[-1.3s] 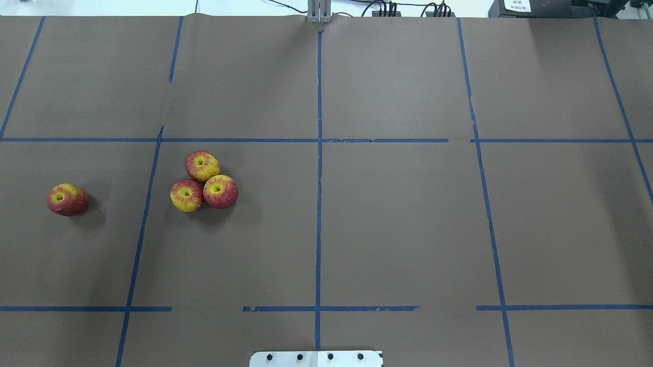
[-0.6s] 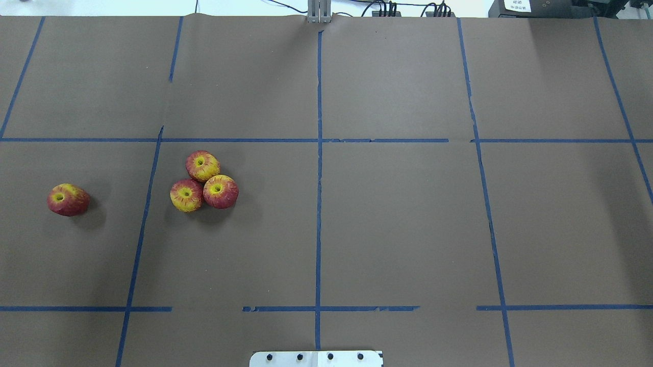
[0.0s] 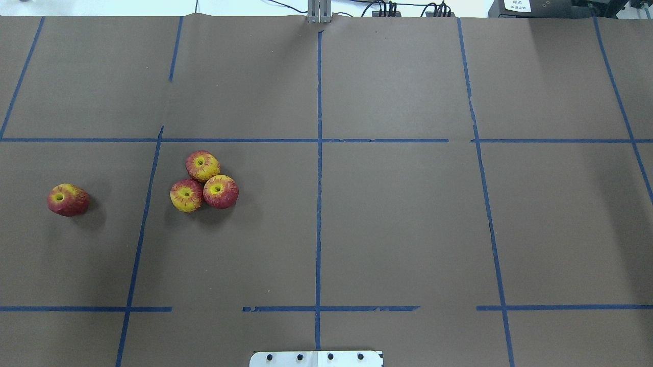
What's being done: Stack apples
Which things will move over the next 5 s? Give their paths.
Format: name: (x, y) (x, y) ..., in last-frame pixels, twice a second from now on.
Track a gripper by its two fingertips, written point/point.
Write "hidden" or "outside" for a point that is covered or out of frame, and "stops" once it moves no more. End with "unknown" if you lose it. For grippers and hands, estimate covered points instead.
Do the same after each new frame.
red-yellow apple: (68, 200) (68, 200) (68, 200) (68, 200) (68, 200) (67, 200) (68, 199) (96, 188) (147, 167) (173, 169) (191, 174)
robot's left gripper: outside outside/(19, 151) (29, 167)/(67, 168) (41, 182)/(78, 182) (43, 193)/(80, 194) (45, 201)/(82, 203) (56, 202)/(84, 204) (77, 185)/(107, 186) (131, 166)/(162, 162) (175, 177)/(206, 169) (179, 182)/(209, 172)

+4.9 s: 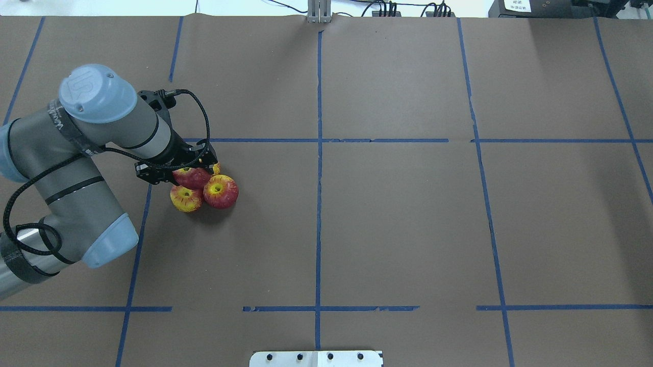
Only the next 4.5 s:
robot's left gripper: (179, 182)/(209, 172) (178, 183)/(208, 173) (177, 184)/(206, 174) (175, 184)/(206, 174) (169, 181)/(207, 169) (132, 141)/(172, 131) outside/(32, 109) outside outside outside

